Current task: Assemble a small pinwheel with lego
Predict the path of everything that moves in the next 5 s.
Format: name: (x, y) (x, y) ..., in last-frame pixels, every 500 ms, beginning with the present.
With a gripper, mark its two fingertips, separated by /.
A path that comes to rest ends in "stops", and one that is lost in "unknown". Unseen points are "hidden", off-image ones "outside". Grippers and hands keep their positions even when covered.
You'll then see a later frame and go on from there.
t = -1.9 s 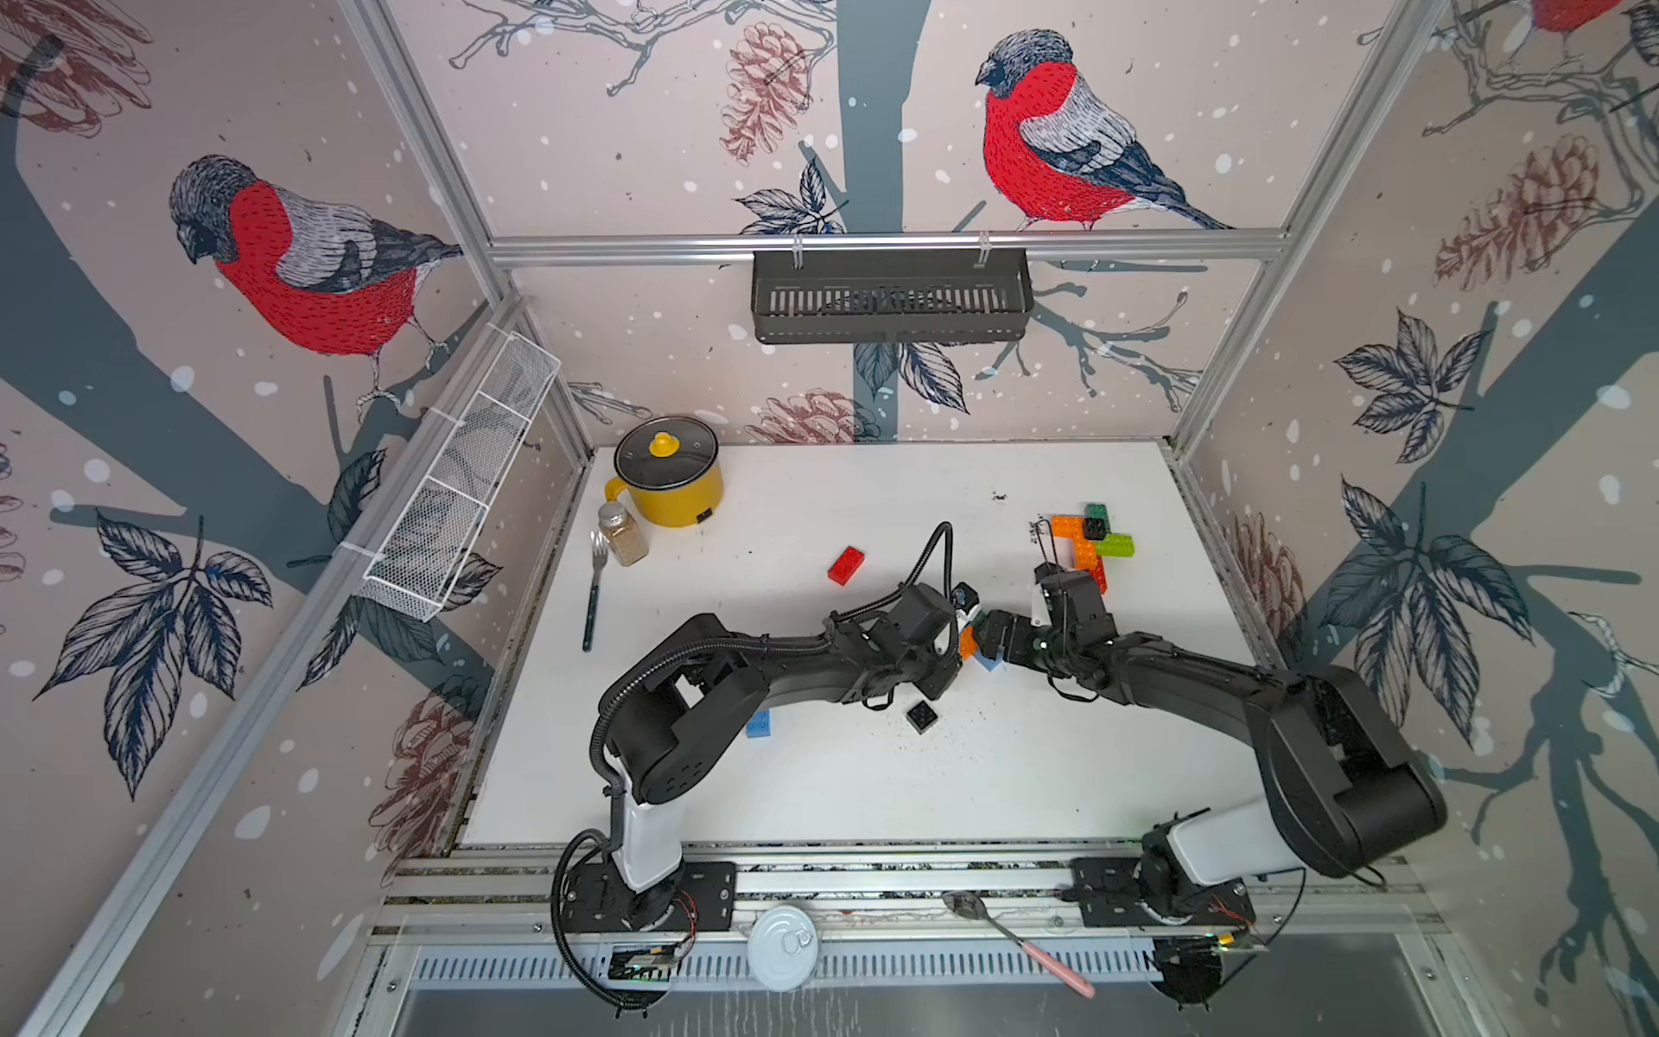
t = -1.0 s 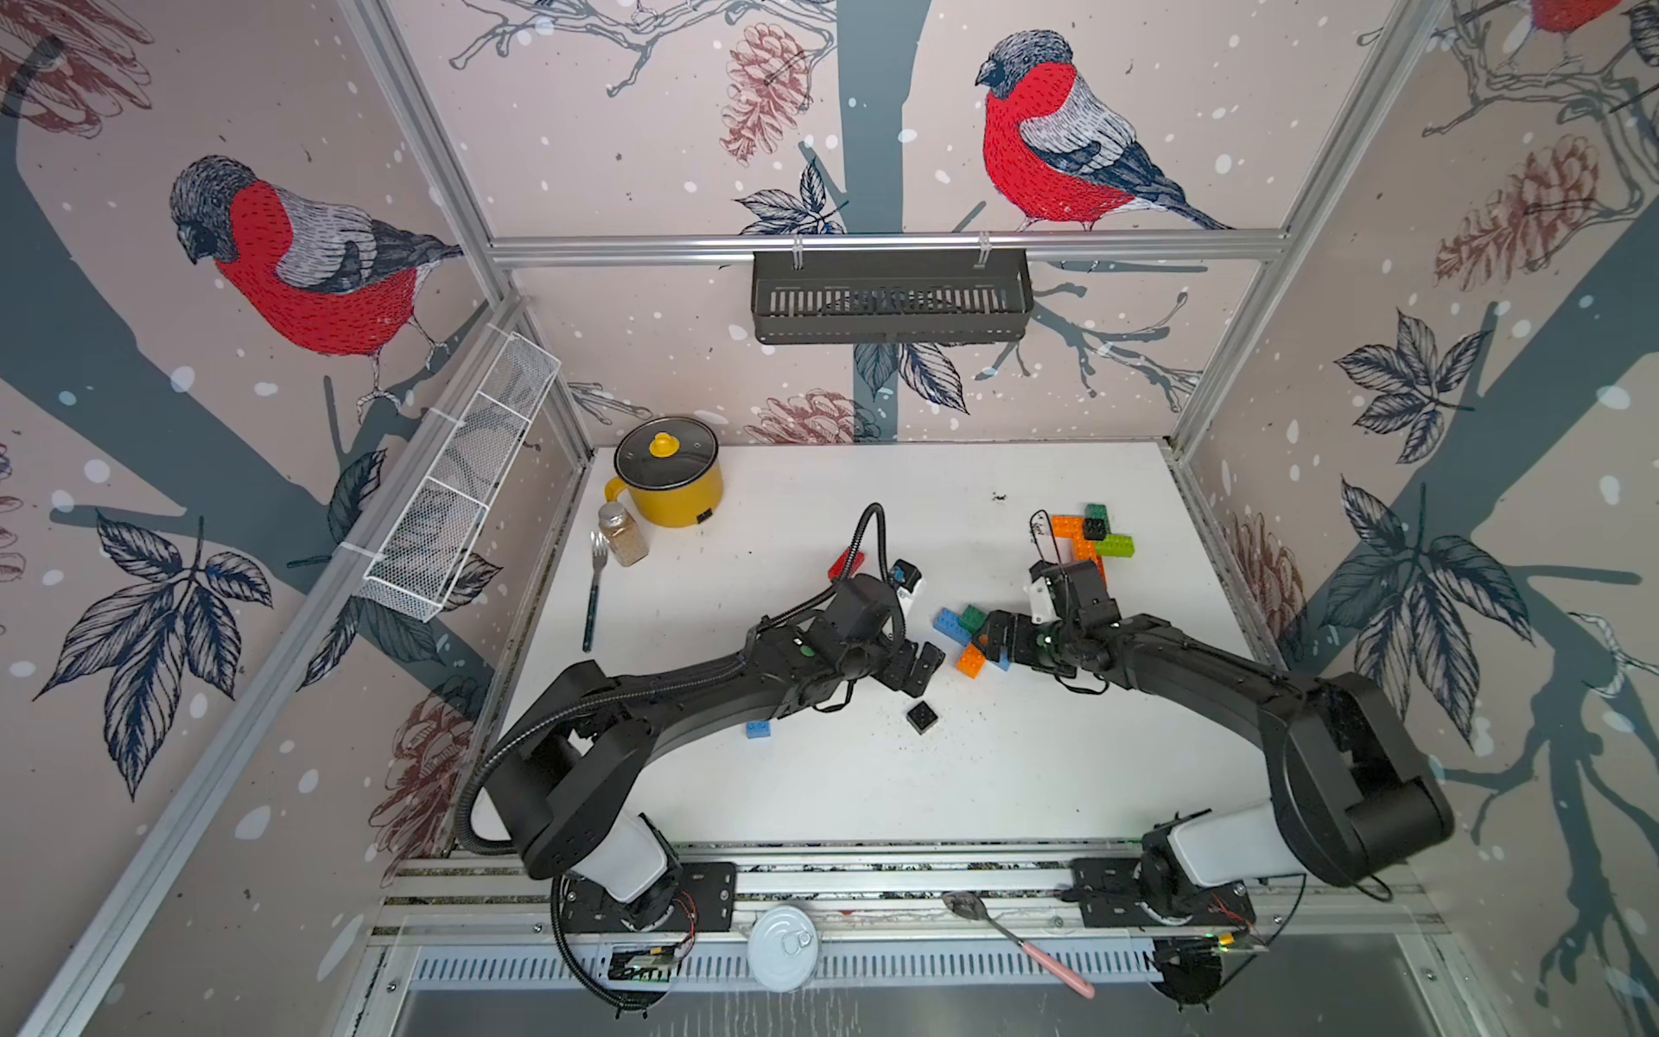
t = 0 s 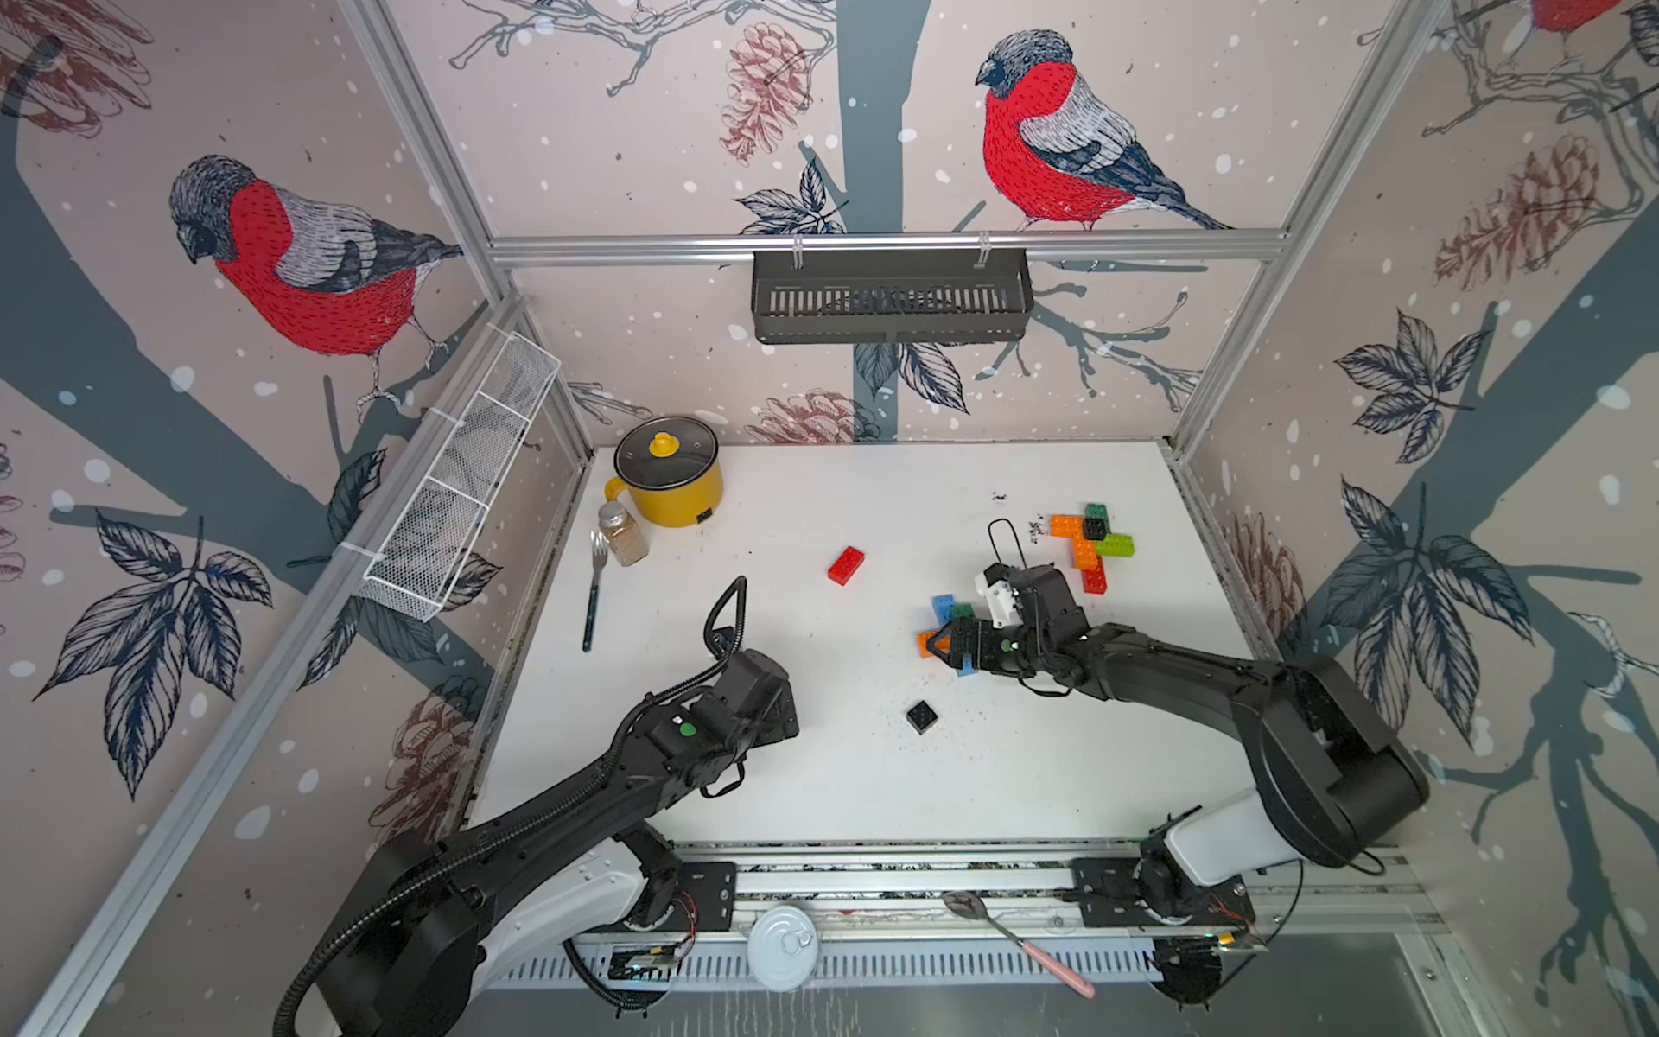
blue, green and orange lego assembly: (946, 635) (934, 628) (924, 624) stops
robot's left gripper: (730, 713)/(787, 700) (736, 726)/(779, 715) (752, 727)/(785, 718) (754, 730)/(784, 722) (751, 733)/(777, 724) (748, 731)/(772, 721) (767, 729)/(790, 724) (834, 704)/(856, 709) (882, 670)/(904, 677) (891, 652)/(913, 658) (894, 653)/(916, 658)
robot's right gripper: (928, 645)/(974, 653) (914, 634)/(958, 645) (904, 630)/(947, 643) (893, 632)/(935, 646) (901, 634)/(942, 647) (916, 637)/(956, 650) (909, 638)/(950, 651) (891, 635)/(930, 646) (938, 622)/(979, 634) (936, 628)/(978, 639) (924, 629)/(967, 639)

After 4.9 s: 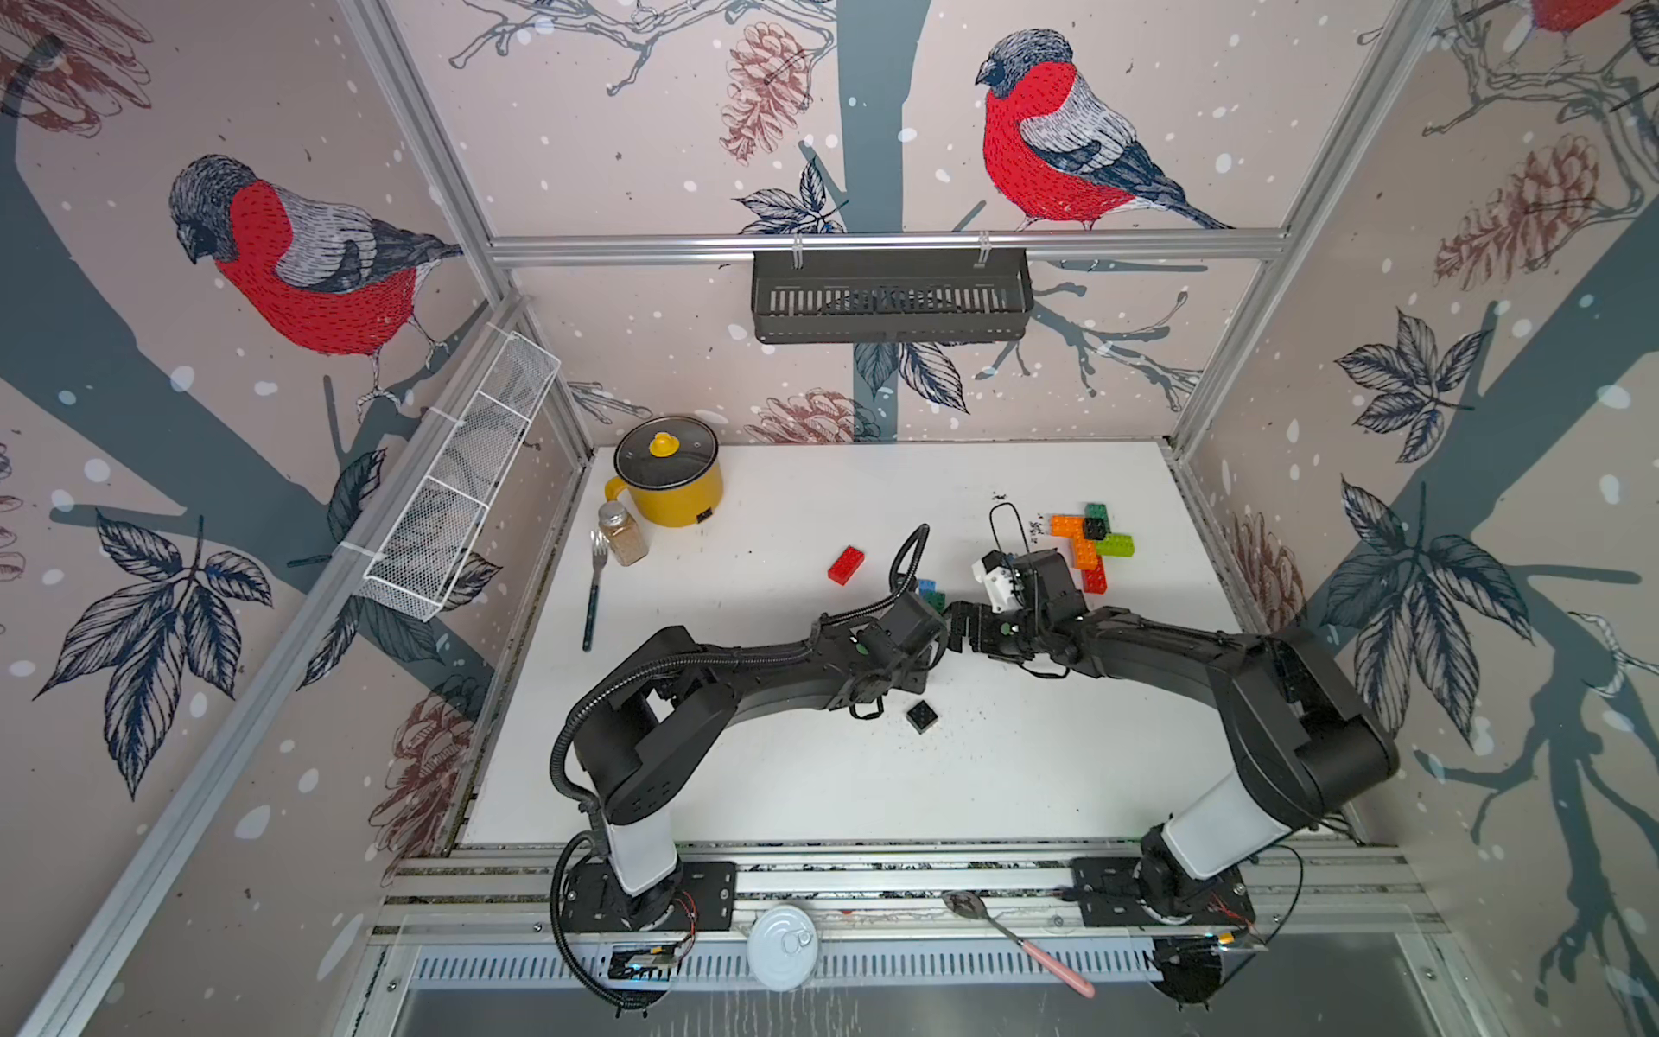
robot's left gripper: (895, 652)/(916, 657) (895, 653)/(916, 658) (894, 651)/(916, 656) (893, 651)/(915, 656) (894, 650)/(915, 655) (895, 650)/(916, 655) (898, 649)/(920, 654) (899, 646)/(920, 651) (900, 644)/(921, 651) (891, 642)/(913, 649) (864, 628)/(924, 646)

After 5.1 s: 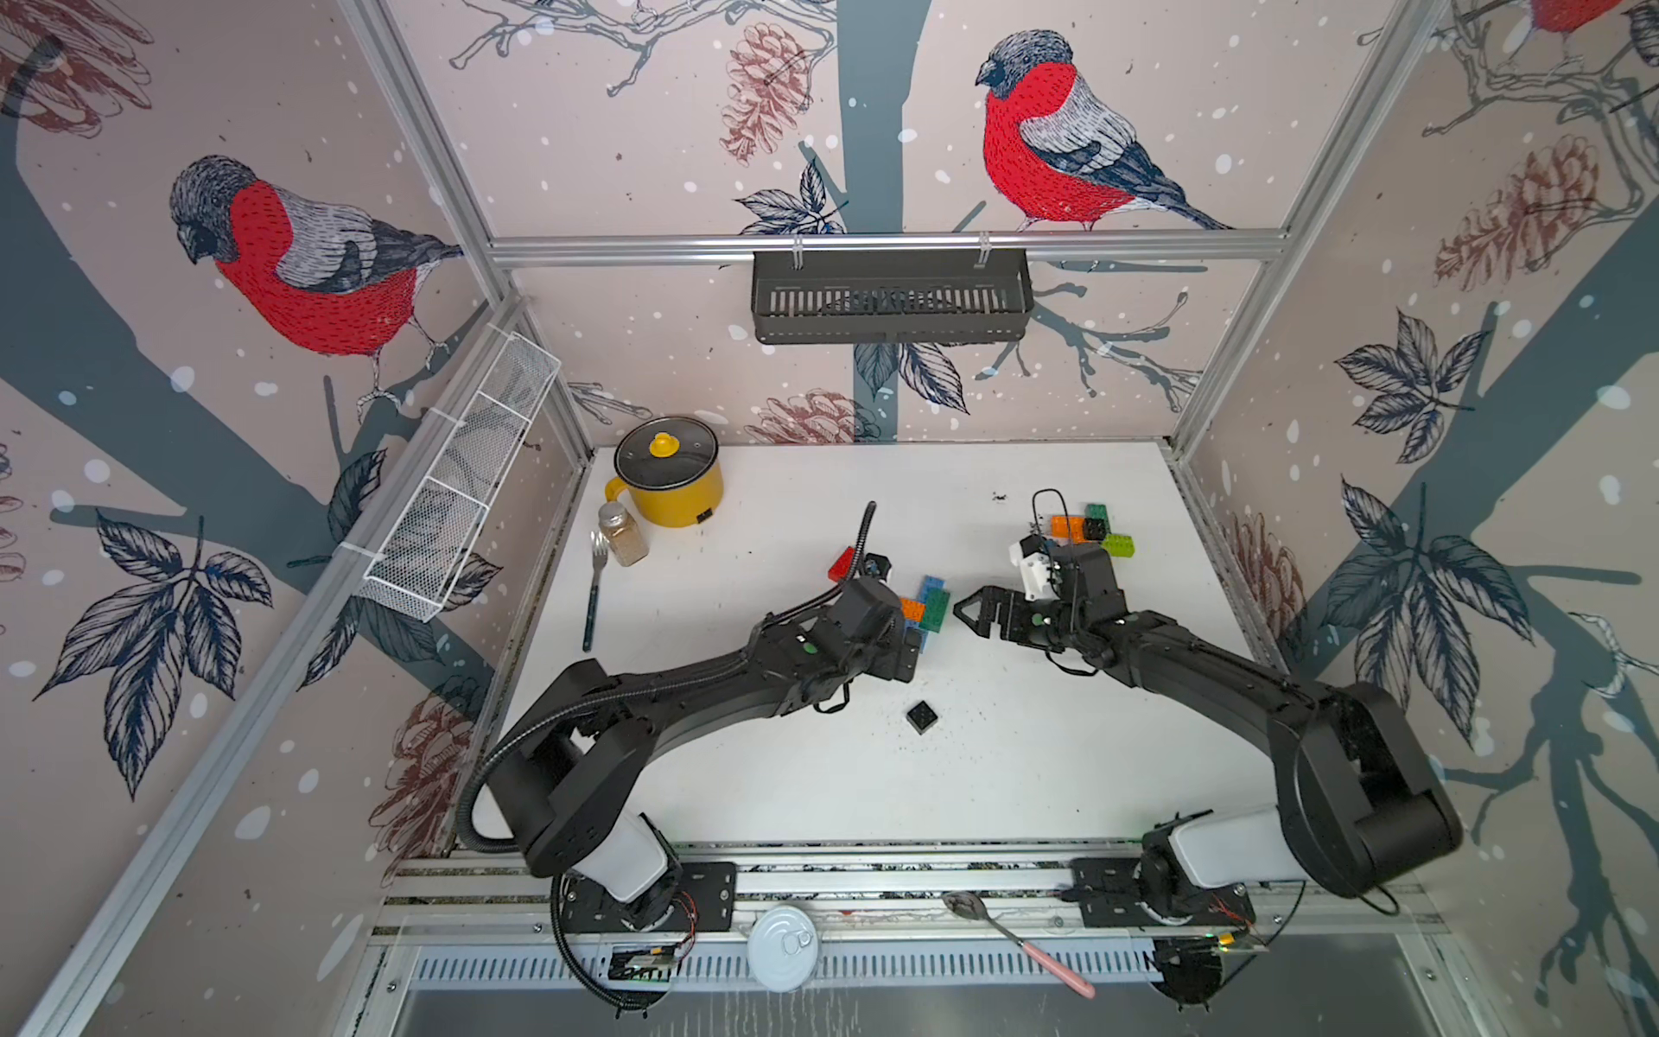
small blue lego brick: hidden (897, 646) (897, 646) (897, 646) (897, 646) (897, 646) (897, 646) hidden (863, 612) stops
red lego brick: (845, 565) (845, 565) (845, 565) (848, 565) (848, 565) (824, 588) (808, 605) (800, 607) (816, 633) (850, 664) (852, 649)
robot's left gripper: (854, 623)/(914, 640) (817, 579)/(865, 592) (817, 575)/(854, 590) (827, 575)/(857, 587) (836, 575)/(849, 580) (810, 607)/(829, 607) (792, 631)/(812, 629) (790, 628)/(810, 625) (796, 647)/(816, 645) (837, 680)/(856, 682) (834, 678)/(854, 678)
robot's right gripper: (955, 608)/(998, 619) (965, 620)/(1003, 632) (964, 625)/(1001, 638) (966, 629)/(1003, 642) (969, 630)/(1006, 643) (921, 656)/(959, 663) (875, 651)/(915, 657) (830, 623)/(870, 630) (871, 575)/(913, 578) (878, 552)/(917, 556) (891, 598)/(928, 604)

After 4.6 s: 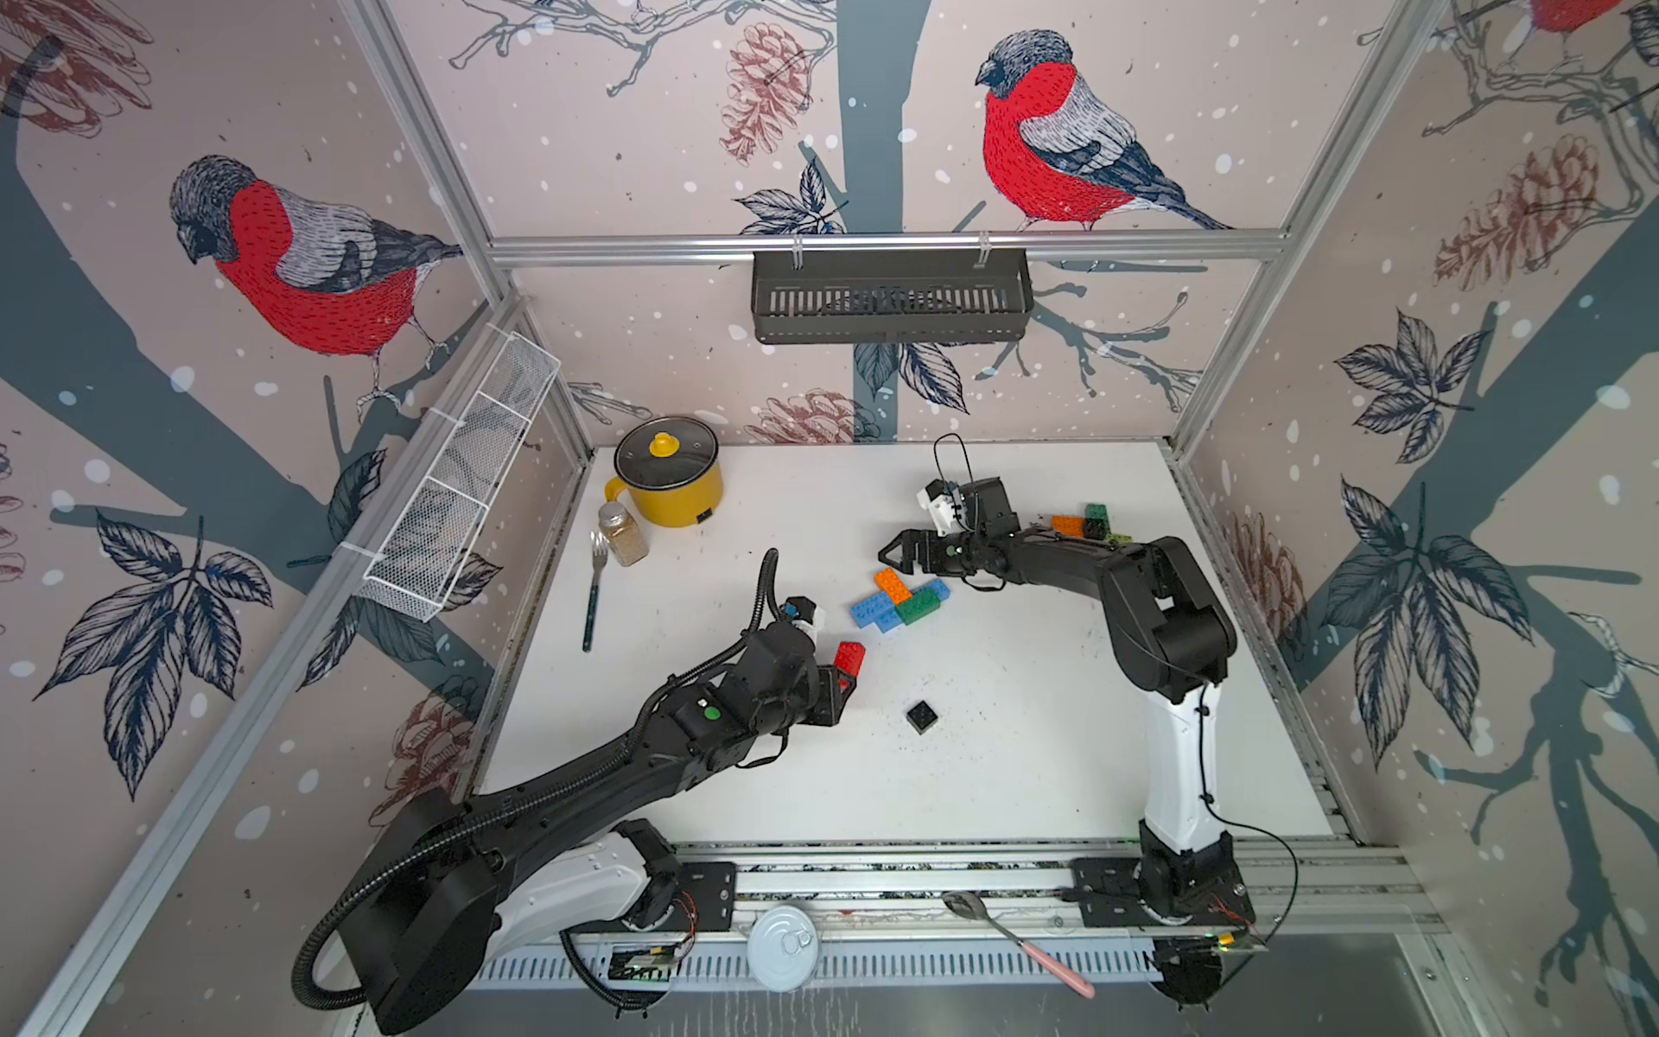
blue, green and orange lego assembly: (905, 599) (905, 604) (905, 608) (907, 610) (911, 611) (914, 611) (916, 609) (919, 609) stops
small blue lego brick: (863, 612) (868, 601) (873, 591) hidden hidden hidden hidden hidden hidden (904, 583) (897, 581)
red lego brick: (848, 664) (854, 644) (859, 624) hidden hidden hidden hidden hidden hidden (899, 614) (897, 614)
robot's left gripper: (835, 681)/(854, 682) (833, 675)/(853, 676) (836, 638)/(855, 644) (848, 625)/(866, 632) (855, 622)/(873, 629) (862, 619)/(880, 626) (864, 618)/(882, 625) (865, 618)/(883, 625) (871, 617)/(888, 625) (847, 603)/(893, 620) (827, 634)/(880, 651)
robot's right gripper: (879, 557)/(916, 561) (892, 607)/(928, 614) (896, 594)/(935, 598) (887, 596)/(926, 600) (883, 601)/(922, 603) (877, 598)/(919, 598) (881, 599)/(920, 597) (886, 604)/(925, 601) (893, 602)/(933, 600) (912, 588)/(958, 590) (904, 672)/(952, 656)

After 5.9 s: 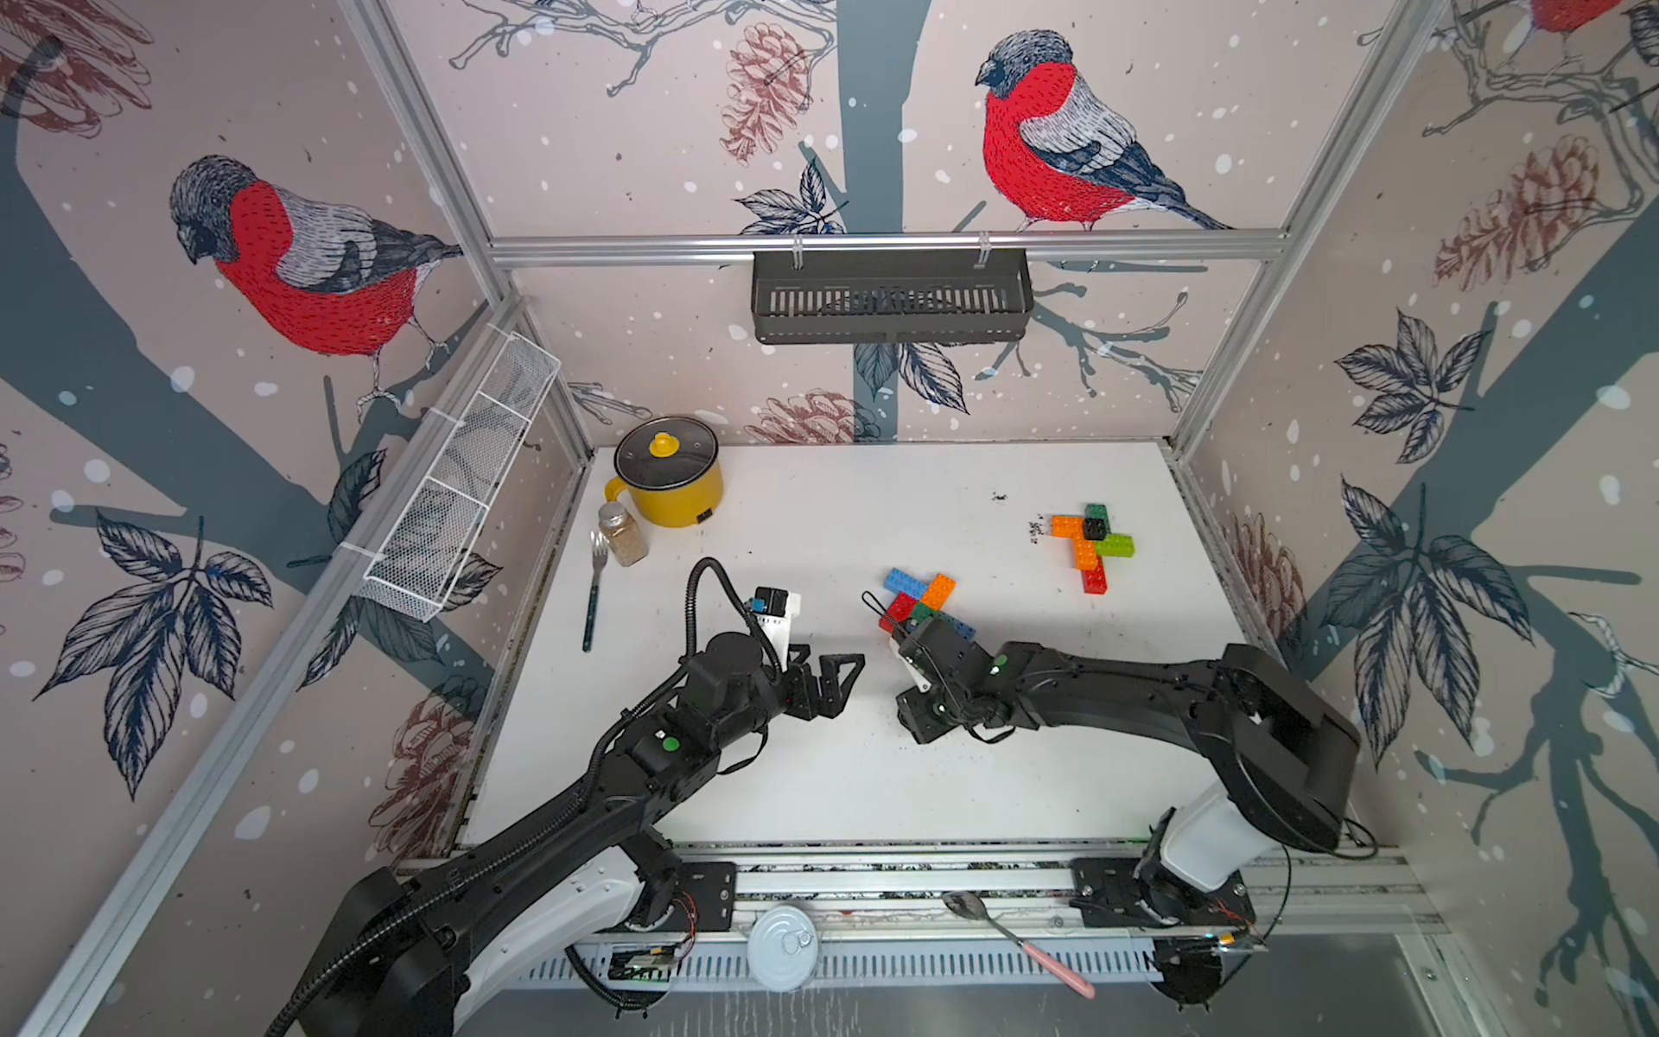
small black lego brick: (920, 716) (920, 717) (920, 715) (918, 685) (935, 605) stops
robot's left gripper: (811, 649)/(862, 659) (810, 651)/(861, 661) (808, 648)/(859, 657) (802, 645)/(853, 654) (814, 654)/(864, 666) (828, 669)/(873, 692) stops
robot's right gripper: (899, 719)/(927, 703) (905, 725)/(931, 710) (909, 723)/(932, 709) (903, 674)/(921, 665) (924, 599)/(940, 591) stops

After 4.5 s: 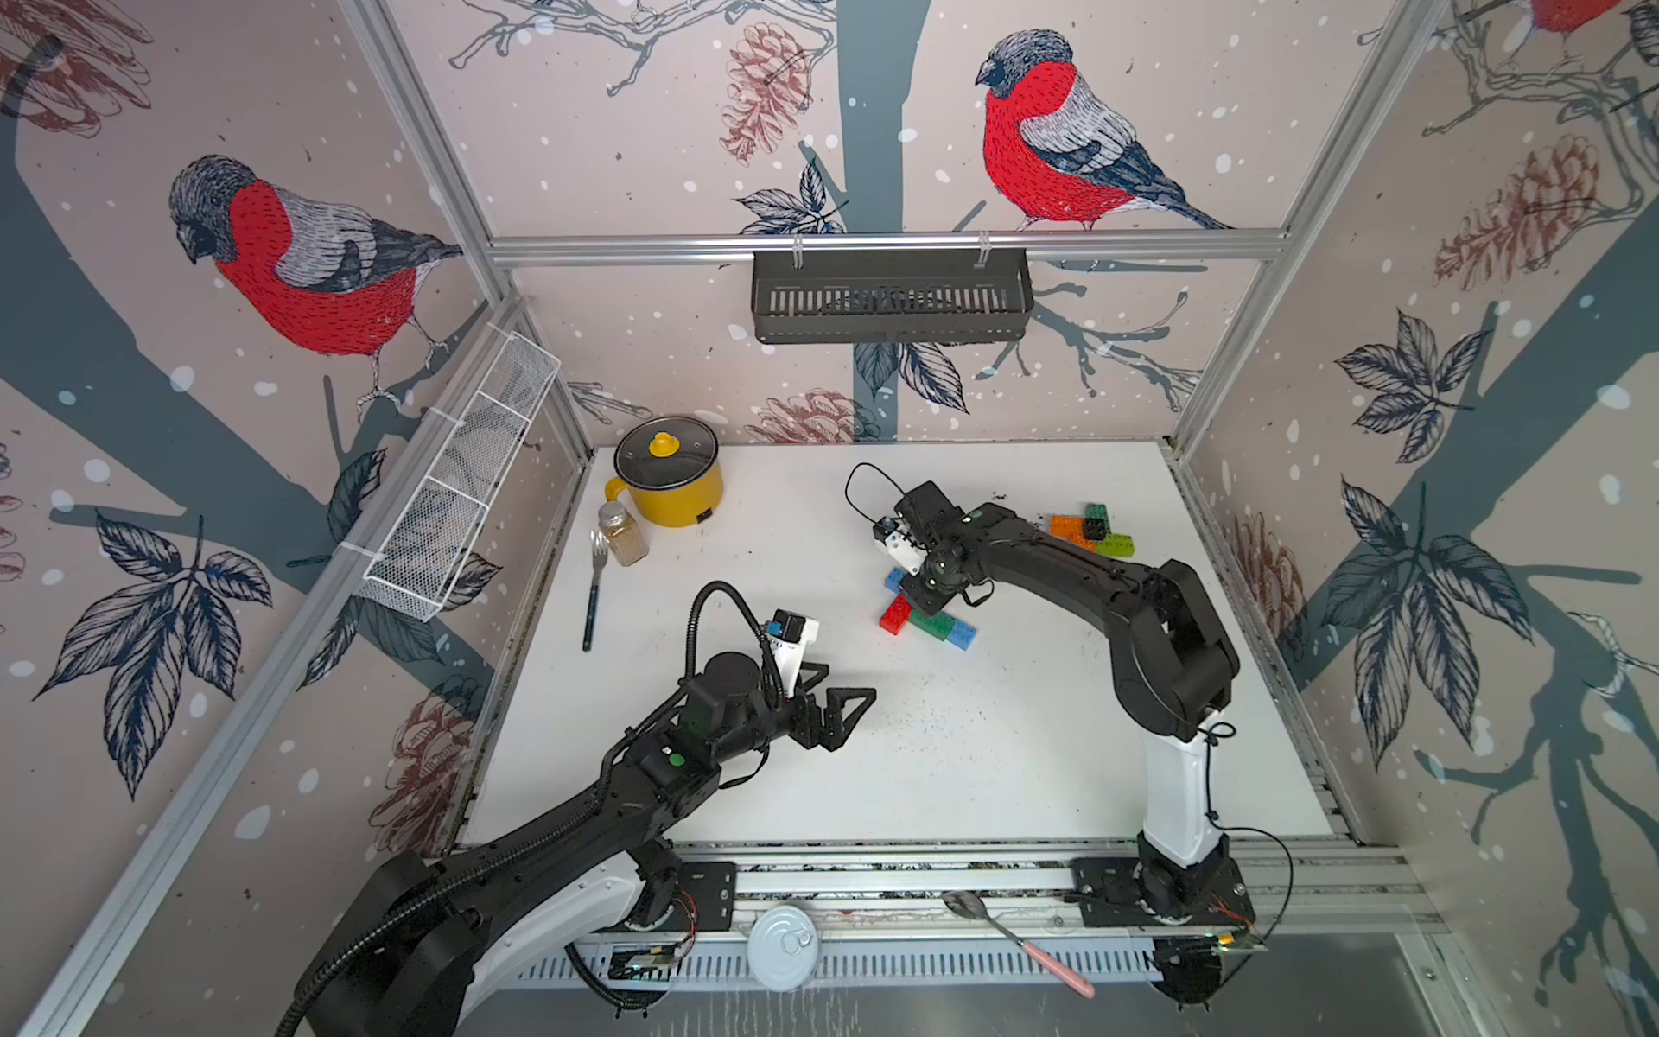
blue, green and orange lego assembly: (936, 609) (938, 609) (943, 614) (937, 616) (931, 617) (959, 622) (977, 630) stops
small blue lego brick: (897, 581) (900, 581) (902, 586) (899, 583) (897, 581) hidden hidden hidden hidden hidden (977, 578)
red lego brick: (897, 614) (897, 614) (902, 620) (896, 617) (889, 614) (919, 609) (944, 606) stops
small black lego brick: (920, 596) (925, 596) (931, 599) (924, 599) (918, 599) (946, 600) (967, 607) stops
robot's left gripper: (829, 669)/(874, 694) (829, 670)/(874, 694) (828, 669)/(873, 692) (828, 669)/(873, 692) (827, 667)/(872, 691) (822, 664)/(867, 689) (821, 666)/(866, 690) (821, 667)/(865, 690) (820, 667)/(864, 690) (794, 618)/(848, 620) (603, 624)/(669, 585)
robot's right gripper: (912, 609)/(925, 597) (916, 604)/(928, 591) (918, 609)/(929, 596) (910, 614)/(922, 601) (907, 619)/(919, 606) (932, 603)/(950, 594) (962, 610)/(983, 610) (961, 613)/(981, 614) (956, 598)/(985, 601) (960, 543)/(1025, 550) (1172, 585)/(1238, 628)

